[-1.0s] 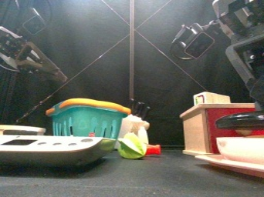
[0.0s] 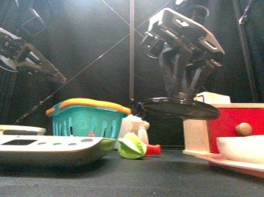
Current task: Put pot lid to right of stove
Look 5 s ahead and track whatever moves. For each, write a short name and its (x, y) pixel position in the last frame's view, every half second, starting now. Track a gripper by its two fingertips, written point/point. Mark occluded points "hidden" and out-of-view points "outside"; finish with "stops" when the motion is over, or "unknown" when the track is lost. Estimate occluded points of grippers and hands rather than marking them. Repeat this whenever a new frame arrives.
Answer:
black pot lid: (180, 108) (158, 112) (159, 124) (160, 137) (156, 144) (153, 149) (153, 151) (158, 152) (161, 152) (162, 152) (163, 151)
green toy starfruit: (132, 146) (132, 146) (132, 146) (128, 147) (124, 146) (120, 146) stops
right gripper: (174, 98)/(187, 98) (151, 100)/(165, 100) (153, 115)/(161, 116) (155, 129)/(163, 129) (153, 135)/(161, 134) (151, 139)/(158, 139) (151, 141)/(159, 141) (156, 142)/(163, 142) (155, 140)/(167, 140) (150, 135)/(168, 137) (146, 130)/(169, 134)

